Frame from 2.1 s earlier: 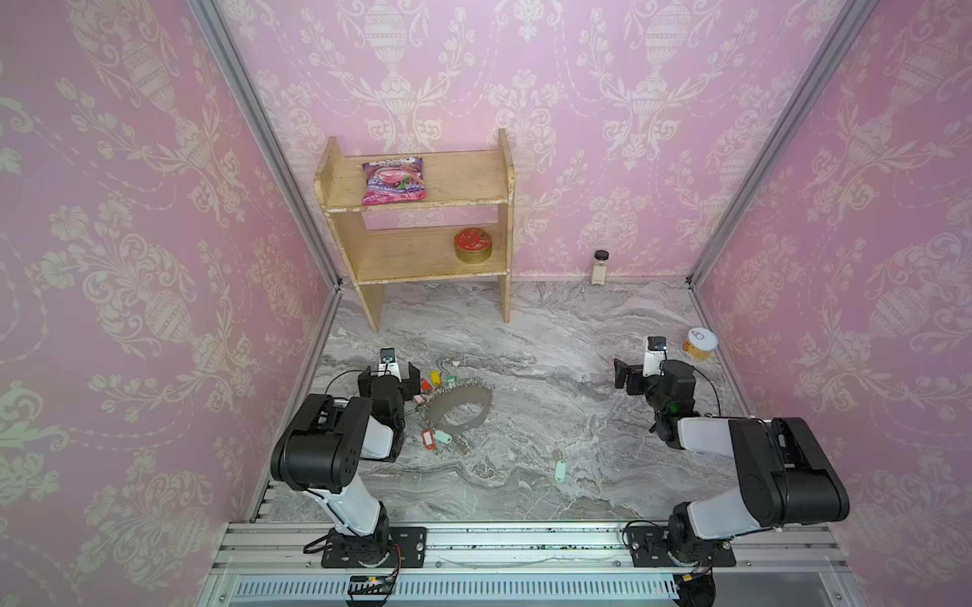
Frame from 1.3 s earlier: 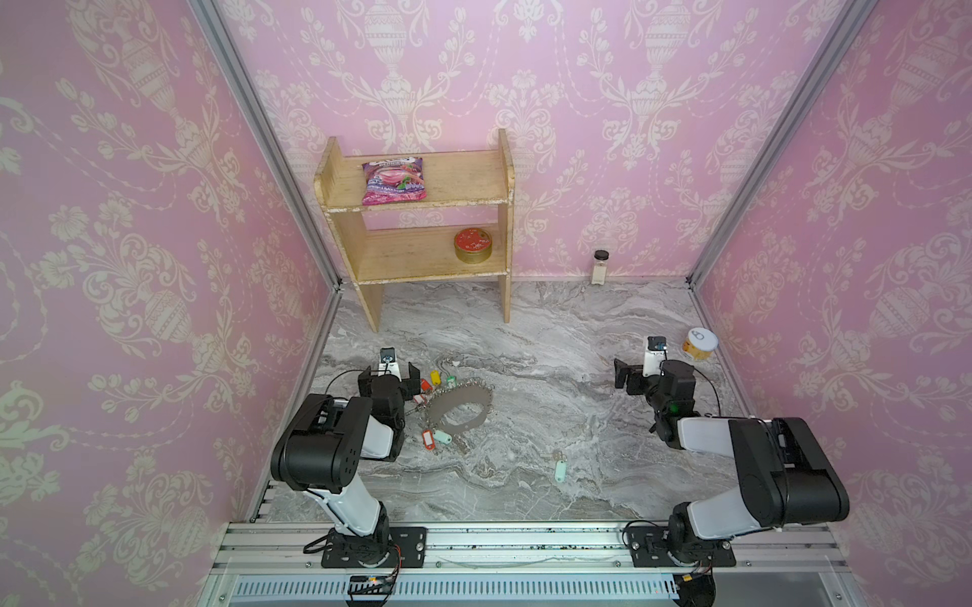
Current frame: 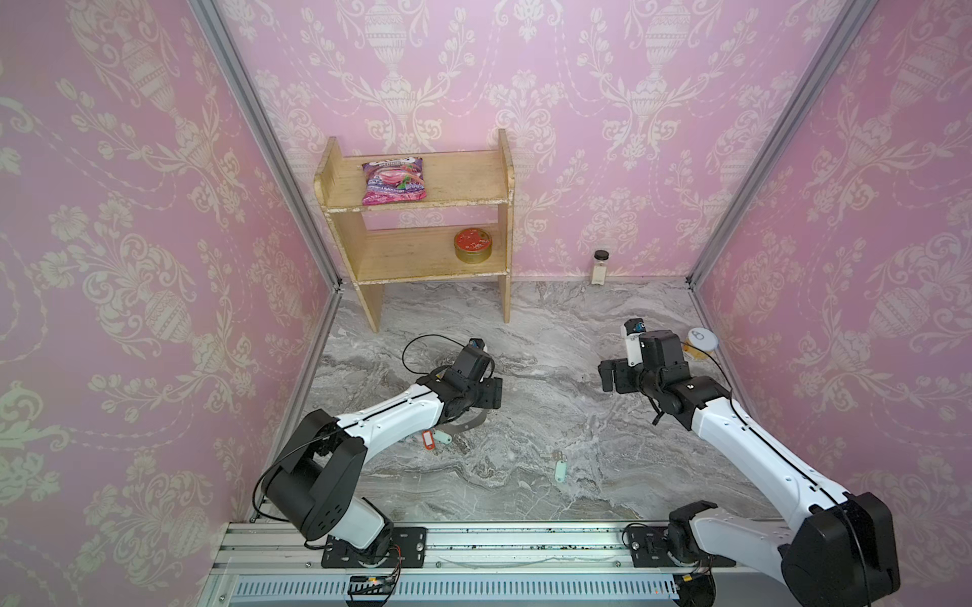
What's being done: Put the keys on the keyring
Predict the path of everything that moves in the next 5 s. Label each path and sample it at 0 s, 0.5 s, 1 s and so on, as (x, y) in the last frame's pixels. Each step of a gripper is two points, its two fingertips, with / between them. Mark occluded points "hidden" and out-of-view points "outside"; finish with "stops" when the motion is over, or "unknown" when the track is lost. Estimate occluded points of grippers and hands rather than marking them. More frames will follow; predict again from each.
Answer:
metal keyring plate with key tags: (457, 408) (457, 408) (457, 408) (461, 422) (465, 435) stops
robot's left gripper: (471, 387)/(500, 390) (482, 403)/(508, 408) (484, 409)/(509, 413) (490, 439)/(512, 446) (478, 443)/(503, 449) (461, 439)/(488, 441) (456, 437)/(482, 437) stops
robot's right gripper: (600, 367)/(638, 362) (603, 371)/(642, 367) (603, 372)/(642, 368) (590, 380)/(627, 374) (537, 413)/(563, 399) (509, 431)/(524, 431) (502, 434)/(515, 437) (498, 436)/(509, 439) stops

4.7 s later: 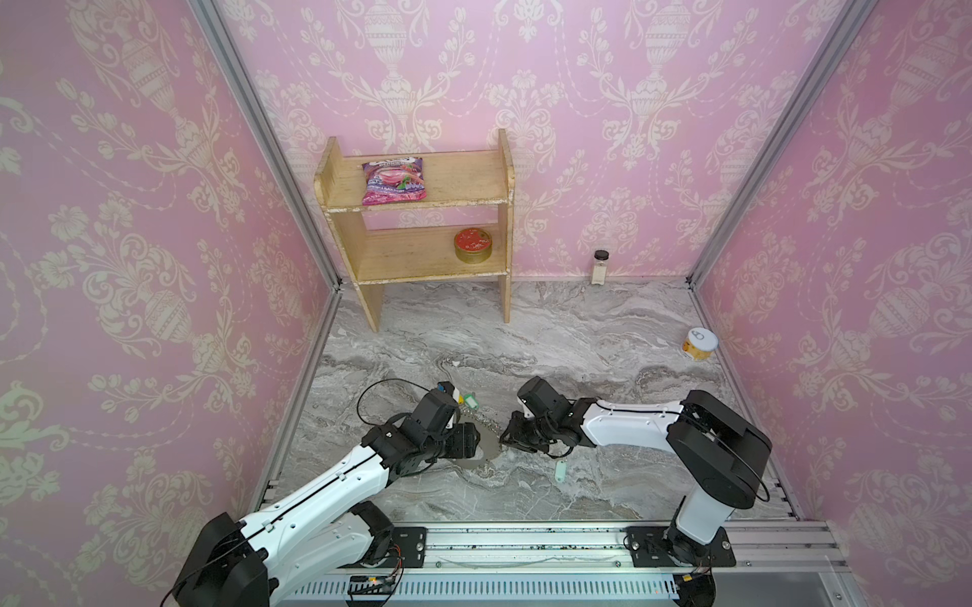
metal keyring plate with key tags: (466, 437) (466, 437) (466, 437) (466, 437) (466, 437) (466, 437) (466, 436) (464, 422) (473, 432) (488, 429) (497, 429)
robot's left gripper: (452, 437)/(479, 438) (451, 438)/(477, 438) (450, 438)/(477, 438) (446, 439)/(473, 438) (442, 440)/(469, 439) (441, 440)/(468, 439) (440, 439)/(467, 437) (439, 439)/(466, 437) (439, 439)/(466, 438) (445, 411)/(473, 412) (470, 379)/(494, 390)
robot's right gripper: (500, 440)/(507, 442) (500, 438)/(511, 443) (497, 426)/(508, 429) (495, 437)/(505, 438) (491, 434)/(499, 435) (491, 434)/(499, 436) (492, 434)/(501, 436) (495, 433)/(496, 434) (507, 434)/(507, 434) (512, 419)/(512, 419) (531, 416)/(531, 416)

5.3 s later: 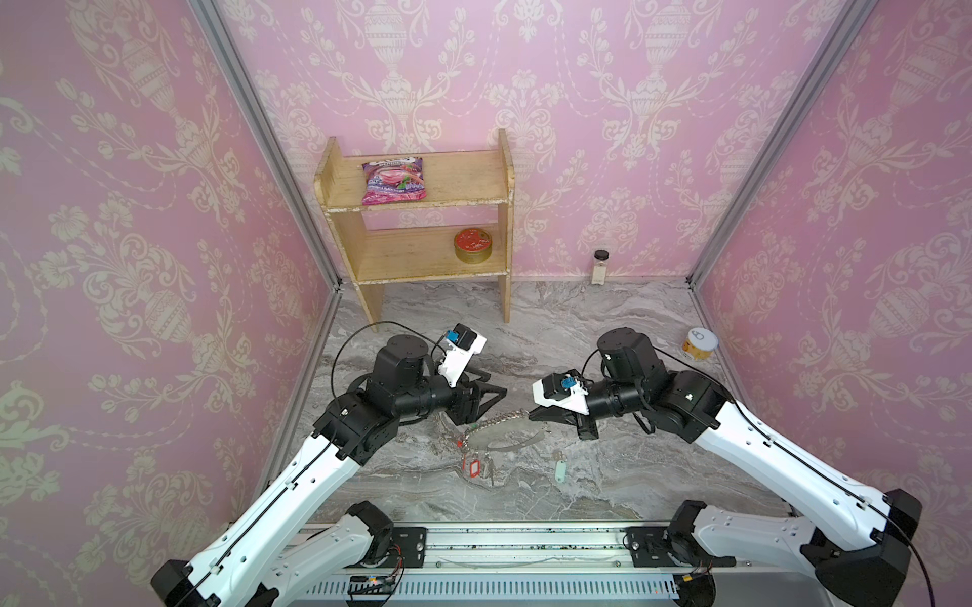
metal keyring plate with key tags: (497, 436) (503, 436) (502, 436) (502, 436) (512, 441) (524, 447) (529, 448) (525, 444) (524, 440) (528, 437) (533, 435)
robot's left gripper: (489, 377)/(505, 393) (508, 392)/(513, 406) (520, 402)/(522, 417) (526, 409)/(527, 422) (528, 414)/(528, 419) (529, 417)/(529, 418) (520, 409)/(521, 410) (520, 407)/(521, 408) (519, 406)/(519, 407) (521, 403)/(522, 409) (519, 396)/(522, 418)
robot's right gripper: (530, 417)/(530, 417) (536, 421)/(535, 421) (535, 417)/(534, 417) (533, 419)/(533, 419) (534, 418)/(534, 418) (534, 418)/(534, 418) (552, 432)/(545, 389) (530, 413)/(525, 392) (531, 410)/(531, 410) (536, 408)/(536, 408) (540, 409)/(540, 408)

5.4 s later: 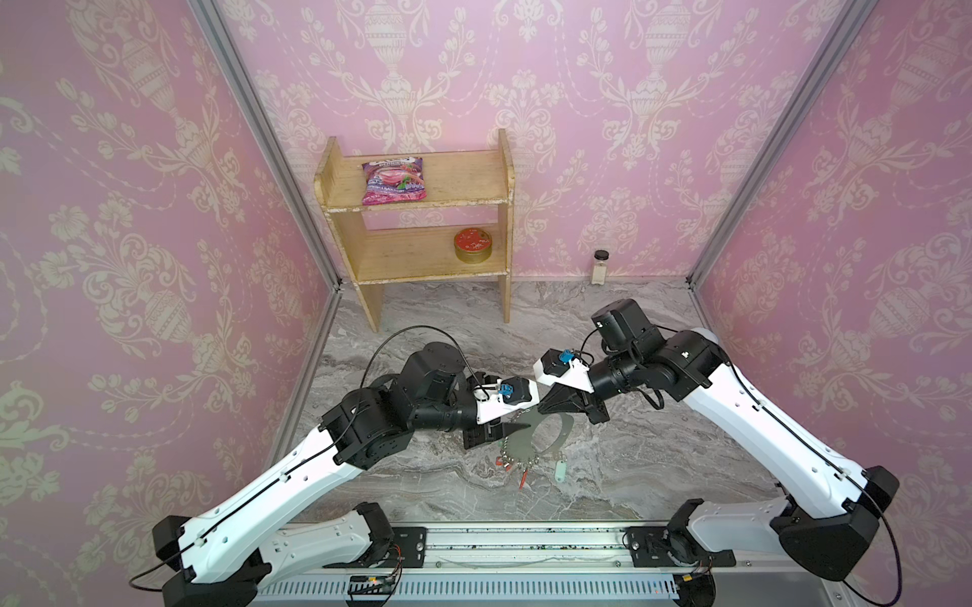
robot's left gripper: (523, 398)/(528, 425) (529, 398)/(532, 414) (529, 400)/(530, 406) (527, 401)/(529, 408) (526, 403)/(526, 407) (521, 404)/(522, 408) (521, 405)/(521, 405) (517, 391)/(521, 413) (525, 393)/(528, 412) stops

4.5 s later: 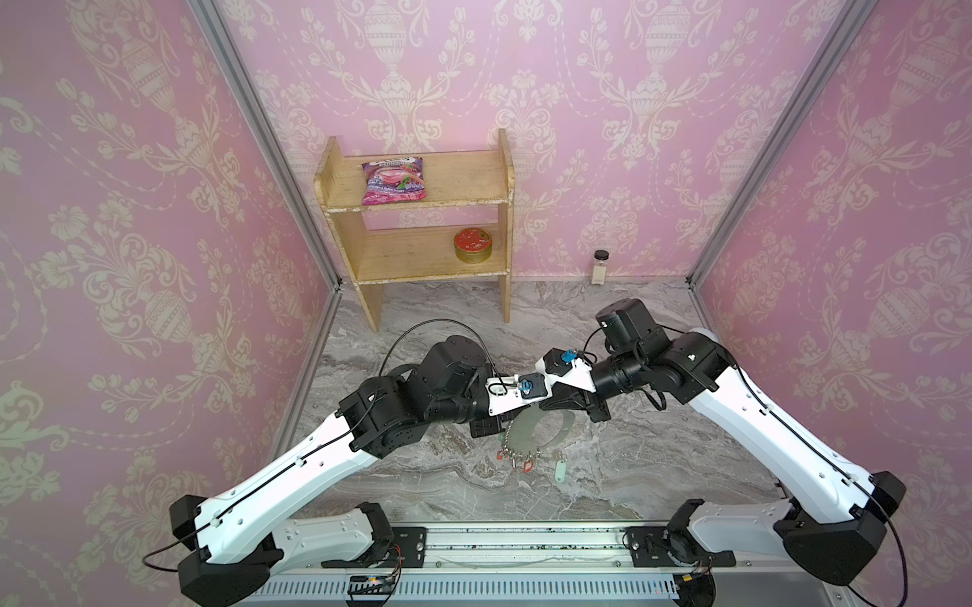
metal keyring plate with key tags: (539, 425) (540, 426) (544, 428) (548, 413) (547, 404) (547, 404) (547, 403) (549, 392) (550, 365) stops
robot's left gripper: (524, 390)/(526, 405) (524, 389)/(527, 406) (515, 383)/(523, 396) (535, 391)/(543, 398) (534, 388)/(543, 395) (536, 390)/(543, 395) (535, 392)/(541, 396) (503, 374)/(512, 379) (514, 359)/(528, 360) (530, 344)/(542, 341) (537, 339)/(546, 334)
robot's right gripper: (541, 406)/(541, 406) (542, 405)/(542, 405) (549, 408)/(549, 408) (551, 402)/(551, 401) (553, 396)/(553, 395) (553, 395)/(553, 395) (553, 395)/(553, 395) (553, 378)/(553, 377) (555, 349)/(555, 348) stops

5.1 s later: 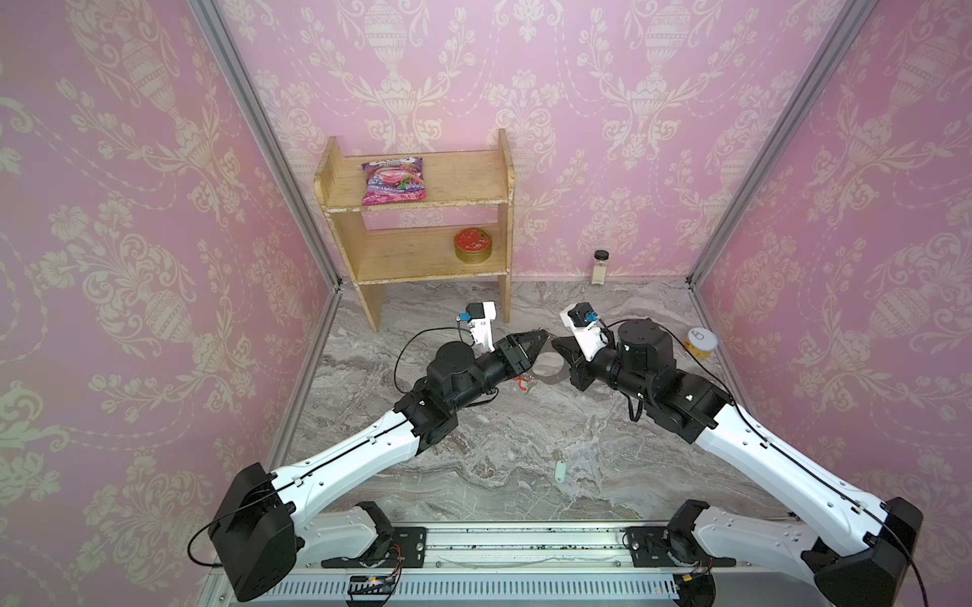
metal keyring plate with key tags: (545, 361) (544, 362) (542, 363) (544, 363) (547, 381) (522, 396) (517, 411) (528, 423) (526, 432) (521, 438) (522, 440)
robot's left gripper: (536, 338)/(546, 334) (535, 337)/(544, 333) (538, 336)/(542, 333) (540, 336)/(540, 336) (537, 341)/(537, 341) (510, 375)/(510, 376) (516, 377)/(517, 377) (530, 389)/(530, 389) (535, 397)/(535, 397) stops
robot's right gripper: (554, 341)/(554, 341) (551, 342)/(552, 342) (549, 344)/(550, 344) (550, 344)/(550, 343) (543, 370)/(563, 348) (562, 388)/(592, 357) (550, 380)/(573, 354) (546, 397)/(551, 374) (543, 398)/(544, 386) (536, 406)/(536, 395) (534, 404)/(534, 403)

